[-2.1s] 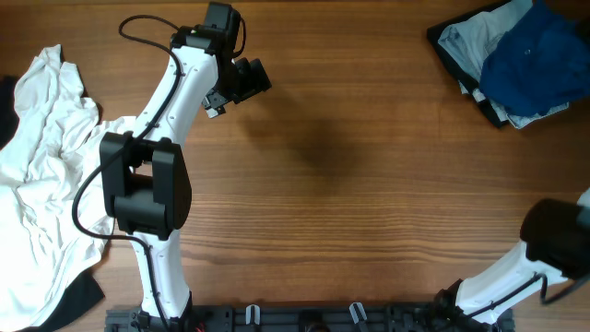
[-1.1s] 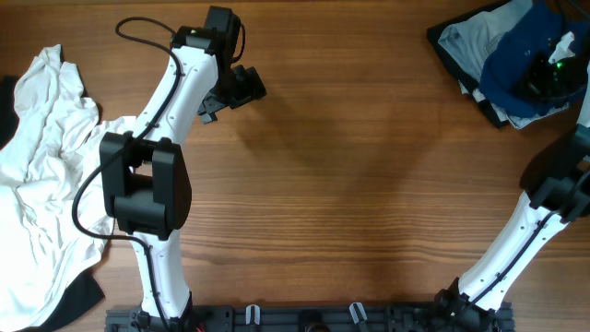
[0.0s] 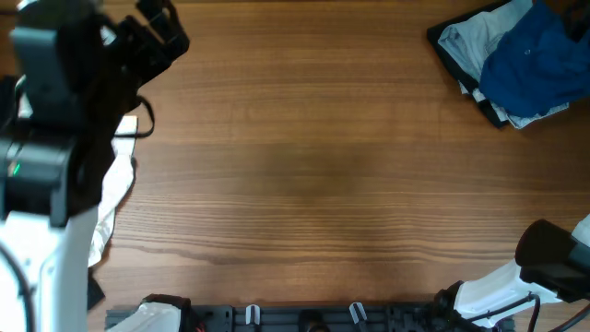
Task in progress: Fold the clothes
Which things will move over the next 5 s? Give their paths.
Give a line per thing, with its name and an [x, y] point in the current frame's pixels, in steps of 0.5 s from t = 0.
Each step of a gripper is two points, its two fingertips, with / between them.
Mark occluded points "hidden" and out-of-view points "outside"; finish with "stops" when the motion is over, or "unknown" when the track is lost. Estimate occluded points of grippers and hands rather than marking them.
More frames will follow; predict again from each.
robot's left gripper: [126, 41]/[179, 7] [102, 64]/[159, 30] [100, 87]/[158, 55] [4, 181]/[67, 153] outside/[11, 225] [59, 184]/[101, 155] [109, 189]/[145, 164] [114, 195]/[151, 169] [119, 195]/[156, 170] [119, 195]/[156, 170] [114, 192]/[152, 168]

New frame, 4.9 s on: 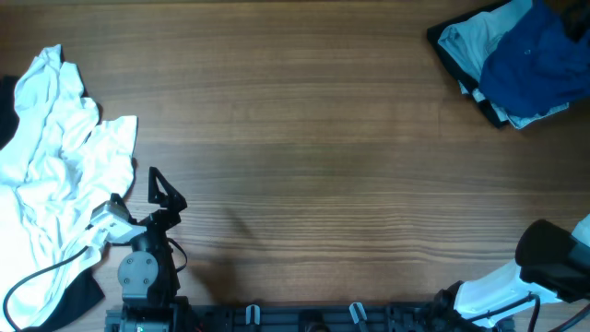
robot's right gripper: [567, 10]/outside [567, 10]/outside [567, 10]/outside outside [461, 137]/[521, 133] [432, 169]/[474, 172] stops

